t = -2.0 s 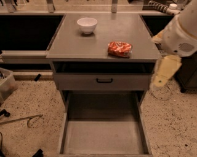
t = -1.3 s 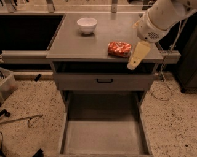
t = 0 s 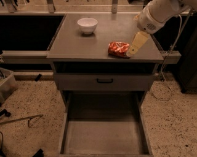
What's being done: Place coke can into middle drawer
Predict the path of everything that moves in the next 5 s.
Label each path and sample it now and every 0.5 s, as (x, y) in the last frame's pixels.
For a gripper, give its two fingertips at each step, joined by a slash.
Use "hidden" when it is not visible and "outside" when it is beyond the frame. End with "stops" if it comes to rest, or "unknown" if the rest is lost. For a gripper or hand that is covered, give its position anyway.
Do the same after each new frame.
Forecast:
red coke can: (120, 50) (120, 50) (120, 50) (120, 50) (120, 50) (120, 50) (120, 50) (120, 50) (119, 49) (120, 49) (121, 55)
robot gripper: (129, 55)/(135, 19) (126, 51)/(131, 18) (122, 50)/(126, 19) (119, 53)/(124, 23) (119, 55)/(124, 27) (120, 57)/(125, 31) (120, 59)/(125, 33) (120, 59)/(124, 36) (119, 56)/(121, 42) (120, 56)/(122, 42) (123, 63)/(124, 47)

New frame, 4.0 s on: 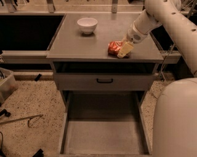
red coke can: (119, 49) (120, 49) (121, 55) (124, 63) (122, 73) (118, 83) (110, 93) (104, 102) (104, 108) (104, 113) (104, 119)
robot gripper: (119, 56)/(121, 42) (120, 56)/(122, 42) (123, 63)/(124, 47) (126, 73)/(128, 55) (125, 83)/(126, 65) (120, 92)/(121, 75) (112, 102)/(113, 86) (105, 110)/(107, 96) (106, 116)/(107, 102) (106, 121)/(108, 107) (105, 127)/(108, 114)

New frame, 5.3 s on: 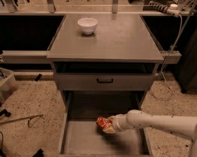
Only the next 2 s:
red coke can: (104, 124) (104, 127) (104, 128) stops
robot gripper: (105, 131)/(107, 118) (105, 134)/(107, 122) (104, 135)/(107, 123) stops

